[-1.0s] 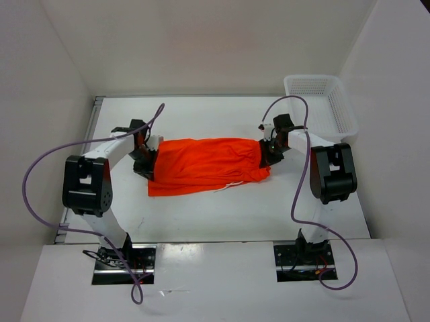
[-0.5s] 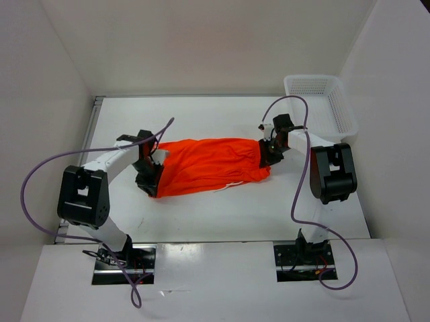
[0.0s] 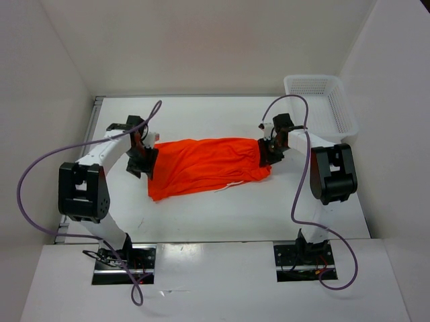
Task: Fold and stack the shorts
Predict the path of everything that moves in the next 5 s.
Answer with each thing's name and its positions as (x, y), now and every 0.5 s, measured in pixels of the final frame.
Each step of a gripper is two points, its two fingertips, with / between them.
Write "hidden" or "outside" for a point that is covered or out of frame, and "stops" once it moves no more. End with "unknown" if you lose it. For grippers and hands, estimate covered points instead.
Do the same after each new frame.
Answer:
orange shorts: (205, 166) (208, 163) (215, 155) (213, 146) (207, 152) (203, 152) (202, 151) (201, 150) (197, 152) (194, 152) (192, 152)
robot's left gripper: (141, 178)/(152, 179) (144, 180)/(154, 181) (168, 171)/(168, 171) (186, 159)/(186, 159) (184, 158)/(184, 158) (179, 156)/(179, 156) (154, 145)/(162, 145) (167, 129)/(178, 131) (171, 140)/(182, 140) (174, 140)/(174, 140) (168, 141)/(168, 141)
robot's right gripper: (261, 166)/(265, 165) (263, 164)/(263, 164) (264, 149)/(266, 149) (235, 129)/(236, 128) (201, 148)/(202, 146) (182, 150)/(189, 142) (187, 146)/(188, 145) (190, 152)/(190, 152) (179, 161)/(179, 161) (182, 158)/(182, 158) (223, 155)/(229, 152)

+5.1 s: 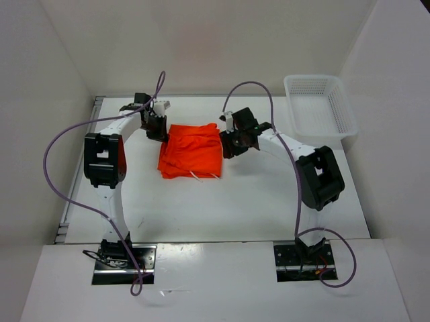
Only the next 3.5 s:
robot's left gripper: (168, 142)/(168, 142) (167, 142)/(168, 142) (168, 142)/(168, 142) (162, 140)/(163, 140) (160, 140)/(170, 140) (116, 119)/(137, 118) (81, 149)/(104, 143) (77, 147)/(101, 141)
robot's right gripper: (223, 157)/(230, 153) (214, 170)/(223, 169) (218, 173)/(218, 173) (222, 178)/(222, 178) (218, 176)/(227, 173) (246, 127)/(264, 119) (275, 116)/(298, 109) (278, 126)/(301, 119)

